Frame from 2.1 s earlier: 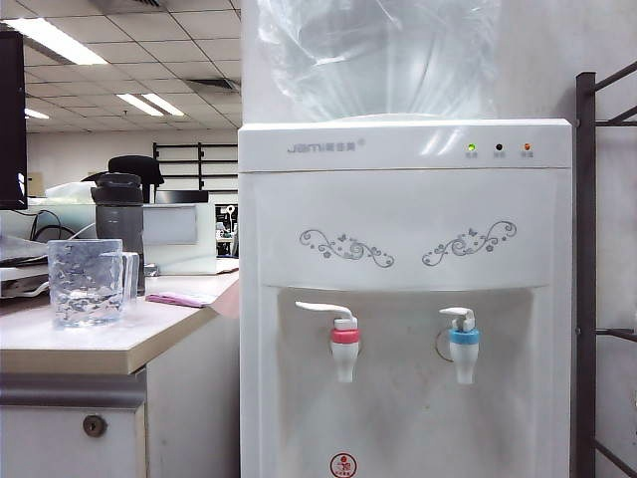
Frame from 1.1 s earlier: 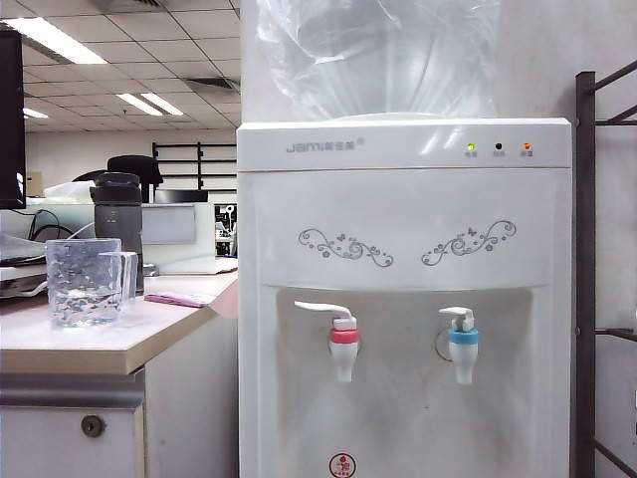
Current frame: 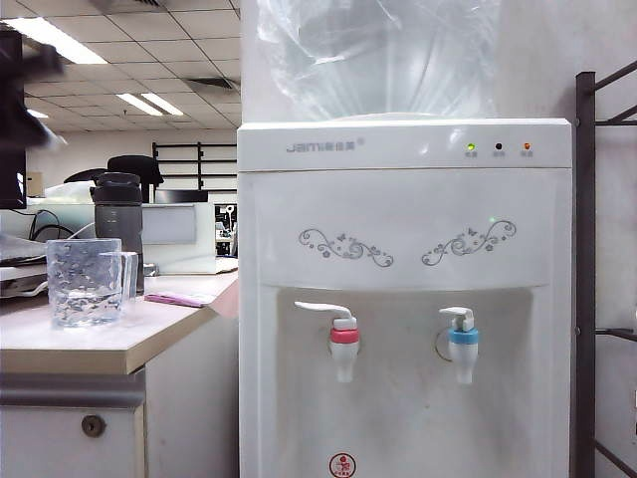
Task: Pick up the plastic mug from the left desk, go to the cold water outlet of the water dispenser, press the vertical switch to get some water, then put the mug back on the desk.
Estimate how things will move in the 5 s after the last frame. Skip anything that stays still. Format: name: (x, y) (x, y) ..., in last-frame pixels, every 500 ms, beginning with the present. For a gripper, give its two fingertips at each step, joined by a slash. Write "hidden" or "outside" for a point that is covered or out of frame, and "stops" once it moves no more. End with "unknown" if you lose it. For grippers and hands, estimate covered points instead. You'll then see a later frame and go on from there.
clear plastic mug: (89, 283) (89, 283) (89, 283) (89, 283) (89, 283) (89, 283) (89, 283) (93, 284) (94, 285) (98, 282) (103, 273)
robot's left gripper: (36, 135)/(37, 135) (46, 197)/(95, 189) (110, 264)/(153, 257) (109, 275)/(153, 269) (121, 272)/(163, 266) (115, 278)/(158, 272) (119, 281)/(162, 275) (135, 278)/(146, 277) (139, 270)/(142, 269) (145, 262)/(147, 262) (149, 263)/(150, 263)

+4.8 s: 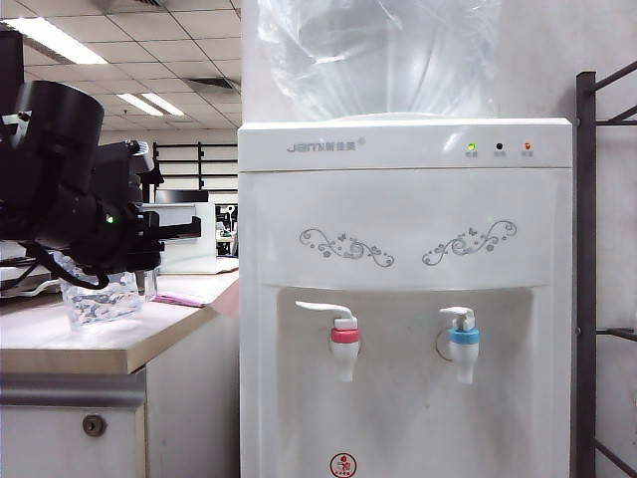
clear plastic mug: (102, 279) (106, 263) (116, 204) (128, 110) (138, 62) (221, 9) (312, 36) (384, 136) (421, 216) (448, 323) (458, 397)
robot's left gripper: (149, 263)/(151, 263) (147, 255)/(149, 255) (160, 192)/(162, 192) (169, 57)/(170, 57) (176, 24)/(177, 23) outside outside (416, 54)/(417, 53) (465, 195)/(466, 195) (494, 302)/(495, 304) (509, 419)/(510, 421)

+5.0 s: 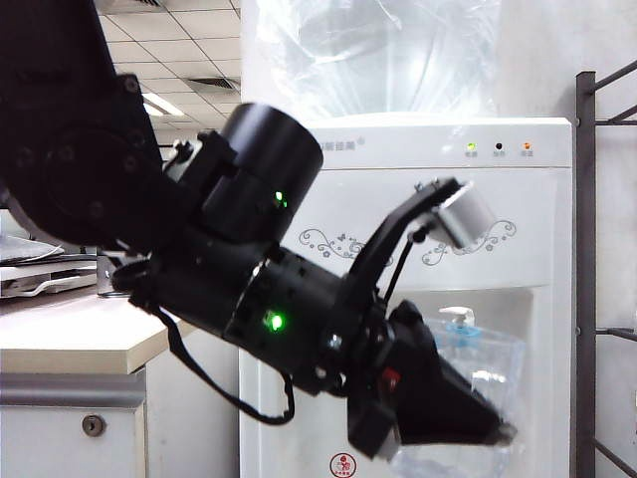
clear plastic mug: (459, 404) (459, 438) (458, 455) (455, 463) (470, 450) (479, 447) stops
robot's left gripper: (509, 422)/(510, 424) outside outside outside (534, 457)/(536, 458) (542, 460)/(544, 461) stops
robot's right gripper: outside outside outside outside outside (568, 132)/(568, 132) (471, 250)/(471, 250) (464, 283)/(464, 283) (461, 286)/(461, 286) (458, 275)/(458, 275) (458, 275)/(458, 275)

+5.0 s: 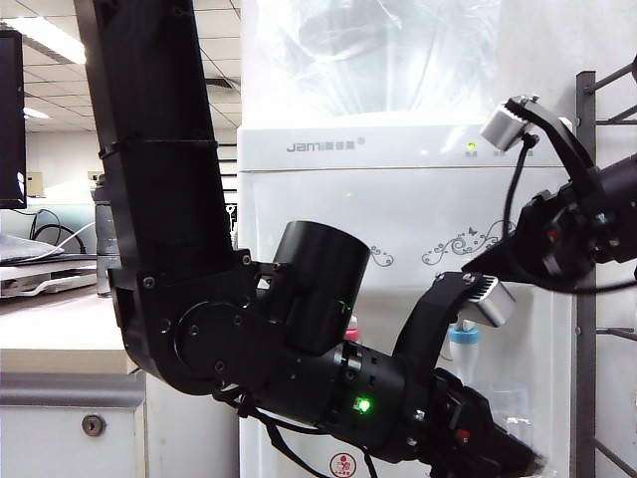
robot's right gripper: (458, 275)/(458, 275) (454, 283)/(454, 283) (450, 303)/(450, 303) (442, 309)/(442, 309) (436, 311)/(436, 311) (436, 319)/(436, 319) (439, 320)/(439, 320) (440, 322)/(440, 322) (442, 325)/(442, 325) stops

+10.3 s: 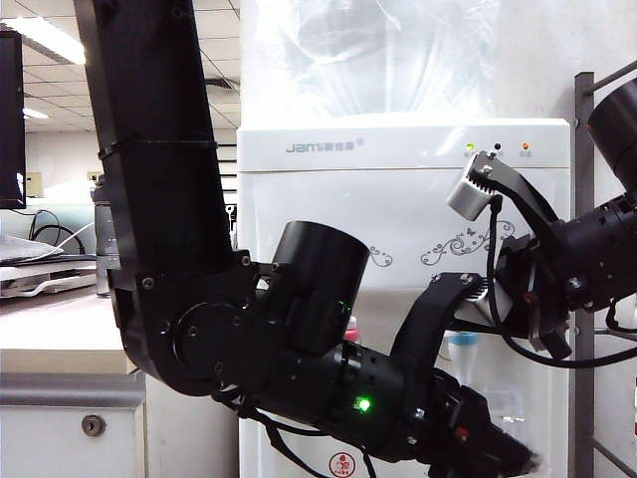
clear plastic mug: (475, 446) (475, 447) (474, 449) (474, 450) (477, 452) (480, 457) (482, 463) (479, 457) (481, 437) (518, 423) (563, 413)
robot's left gripper: (538, 458)/(540, 460) (538, 458)/(540, 460) (537, 461)/(539, 462) (537, 462)/(539, 463) (541, 463)/(543, 464) (544, 464)/(546, 465) (551, 474)/(553, 475) outside (547, 440)/(549, 441) (579, 414)/(580, 415) (630, 398)/(632, 399)
robot's right gripper: (443, 331)/(443, 331) (444, 331)/(444, 331) (460, 311)/(460, 311) (475, 284)/(475, 284) (495, 244)/(495, 244) (520, 220)/(520, 220) (542, 203)/(542, 203) (539, 182)/(539, 182) (539, 178)/(539, 178) (538, 176)/(538, 176) (537, 145)/(537, 145)

